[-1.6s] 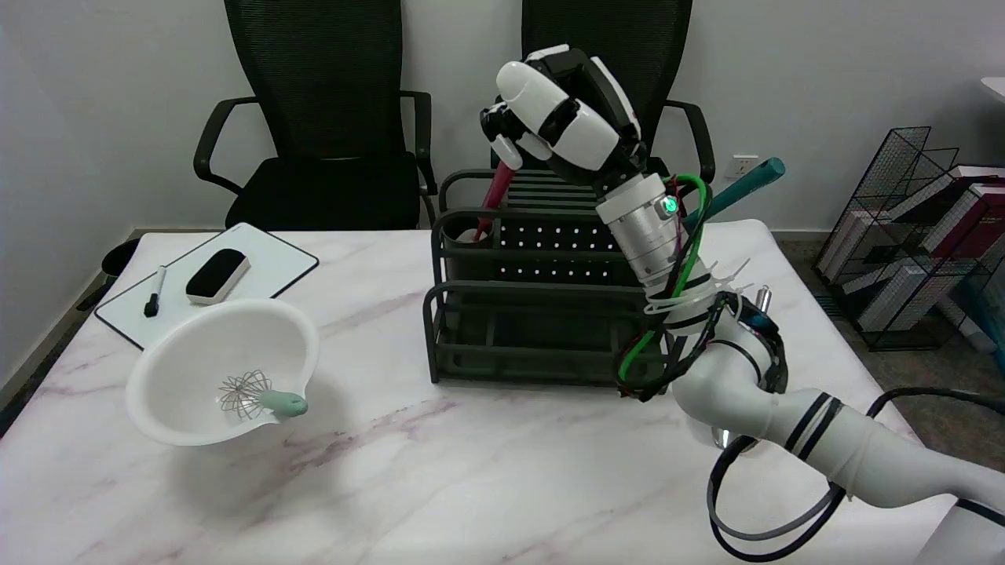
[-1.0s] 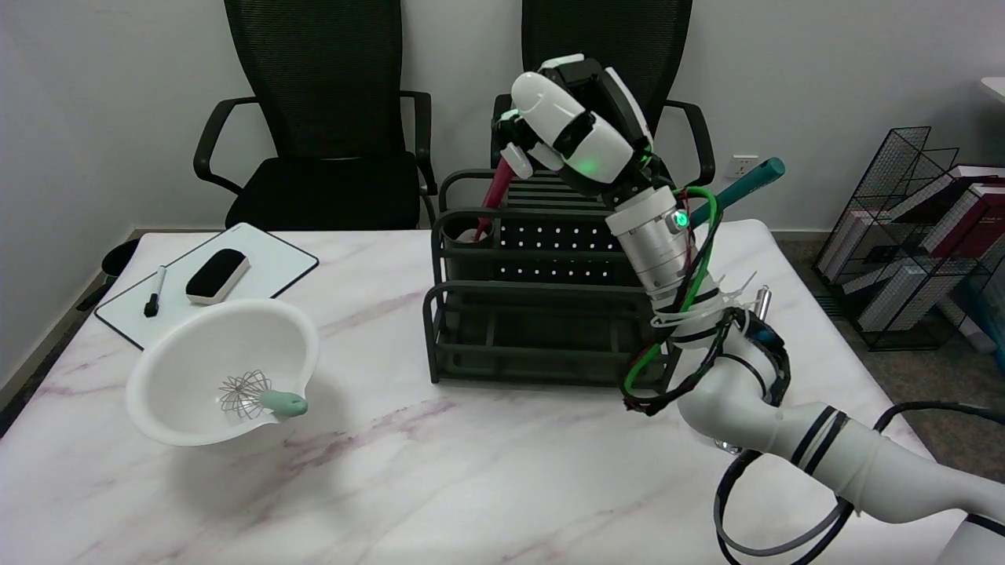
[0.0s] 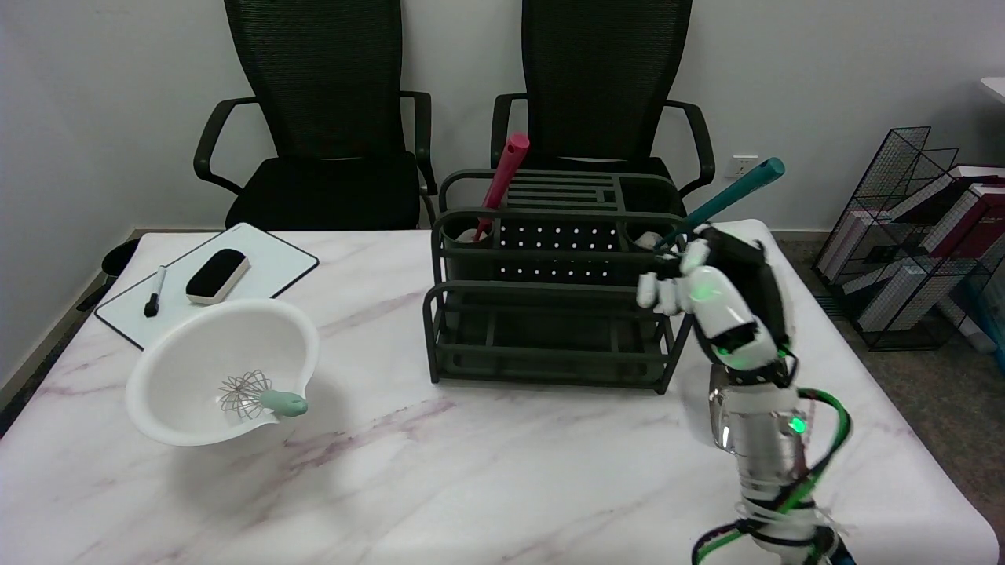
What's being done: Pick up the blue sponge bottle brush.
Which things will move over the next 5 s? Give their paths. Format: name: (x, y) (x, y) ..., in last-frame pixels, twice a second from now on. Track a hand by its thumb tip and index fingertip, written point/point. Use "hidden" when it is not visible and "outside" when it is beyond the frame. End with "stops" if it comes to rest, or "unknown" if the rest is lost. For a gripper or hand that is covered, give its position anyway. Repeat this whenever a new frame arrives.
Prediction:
white and black robot hand: (693, 272)/(661, 267) (760, 275)/(735, 246) (803, 267)/(790, 217) (784, 216)/(786, 166) (771, 189)/(772, 146) (763, 177)/(756, 141) (756, 173)/(745, 136) (736, 172)/(722, 133) (712, 165)/(697, 143) (707, 149)/(690, 176) (707, 138)/(696, 181)

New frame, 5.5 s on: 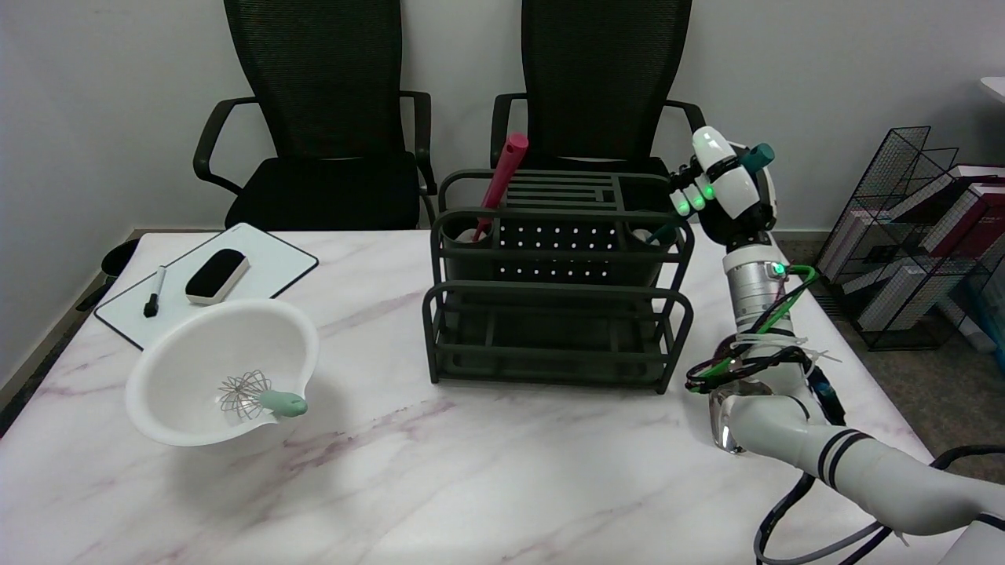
blue sponge bottle brush: (696, 207) (688, 201) (686, 185) (698, 166) (707, 147) (715, 137) (720, 120) (725, 95) (730, 80) (667, 124) (619, 251)
white and black robot hand: (703, 133)/(693, 177) (697, 126)/(688, 168) (697, 105)/(687, 149) (710, 82)/(698, 127) (724, 59)/(711, 109) (733, 46)/(721, 97) (740, 29)/(729, 74) (746, 5)/(734, 41) (762, 0)/(748, 19) (694, 8)/(677, 60) (622, 163)/(612, 217)

